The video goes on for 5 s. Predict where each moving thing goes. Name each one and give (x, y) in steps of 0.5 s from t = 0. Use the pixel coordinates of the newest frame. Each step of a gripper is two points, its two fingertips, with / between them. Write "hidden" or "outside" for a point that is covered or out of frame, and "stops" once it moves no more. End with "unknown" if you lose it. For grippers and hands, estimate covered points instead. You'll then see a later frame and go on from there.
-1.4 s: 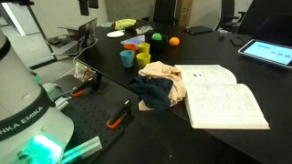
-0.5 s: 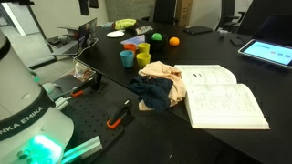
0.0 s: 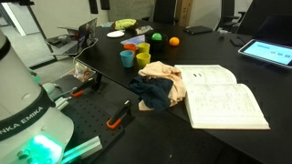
gripper: (108, 9)/(97, 14) (135, 16)/(120, 16) (139, 32)/(123, 29) (134, 36)/(119, 33) (142, 41)/(127, 40) (150, 48)/(135, 47) (154, 51)/(139, 50) (160, 53)/(145, 53) (160, 56)/(144, 56) (158, 60)/(143, 59) (153, 62)/(146, 62)

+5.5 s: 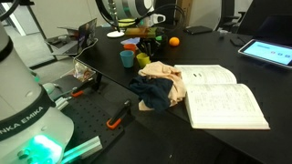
yellow cup: (144, 61) (145, 59) (145, 52) (145, 39) (141, 32) (128, 33) (113, 35) (106, 33) (109, 34) (115, 37) (121, 40)
gripper: (151, 59)/(150, 59) (152, 58)/(151, 58) (151, 52)/(151, 51) (152, 36)/(151, 36) (150, 28)/(149, 28) (137, 30)/(136, 30) (121, 34)/(120, 33) (112, 31)/(112, 31) (116, 32)/(116, 32) (120, 38)/(119, 38) (127, 39)/(126, 39)

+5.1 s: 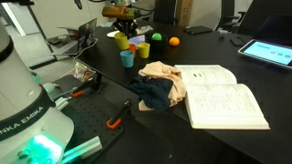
yellow cup: (122, 41) (129, 40) (132, 40) (129, 40) (123, 41) (118, 41) (117, 40) (121, 41) (124, 47) (126, 50) (125, 52)
gripper: (128, 39)/(128, 39) (138, 36)/(138, 36) (139, 36)/(138, 36) (136, 39)/(136, 39) (130, 41)/(129, 41) (126, 38)/(125, 38) (124, 38)/(123, 38) (128, 40)/(127, 39) (131, 46)/(130, 46) (133, 48)/(132, 48) (132, 51)/(131, 51)

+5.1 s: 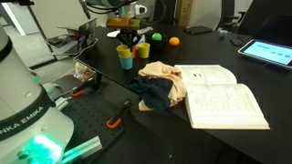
gripper: (131, 51)/(130, 51) (131, 52)/(130, 52) (133, 52)/(129, 52) (135, 52)/(128, 52) (135, 52)/(128, 52) (137, 52)/(124, 51) (141, 39)/(125, 38) (132, 37)/(117, 36) (123, 36)/(108, 35) (128, 35)/(115, 37) (141, 38)/(130, 42)

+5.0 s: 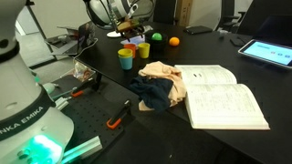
gripper: (141, 38)/(130, 42) (145, 40)/(132, 43) (150, 34)/(137, 37) (157, 37)/(144, 40) (157, 40)/(145, 43) (157, 41)/(144, 45) (152, 43)/(139, 46) (150, 42)/(137, 44) (153, 41)/(140, 43) (154, 42)/(141, 45) (153, 47)/(141, 49)

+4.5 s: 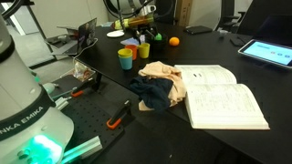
yellow cup: (144, 50) (143, 50) (143, 50) (144, 50) (142, 50) (142, 51) (142, 51) (143, 49) (145, 42) (141, 35) (131, 30)
orange cup: (131, 52) (130, 52) (128, 51) (125, 52) stops
gripper: (154, 42)/(141, 44) (153, 47)/(141, 49) (153, 51)/(141, 53) (151, 52)/(145, 53) (149, 53)/(147, 53) (149, 53)/(147, 53) (148, 53)/(148, 53) (149, 51)/(148, 51) (151, 43)/(150, 44) (151, 37)/(150, 37) (137, 31)/(137, 31)

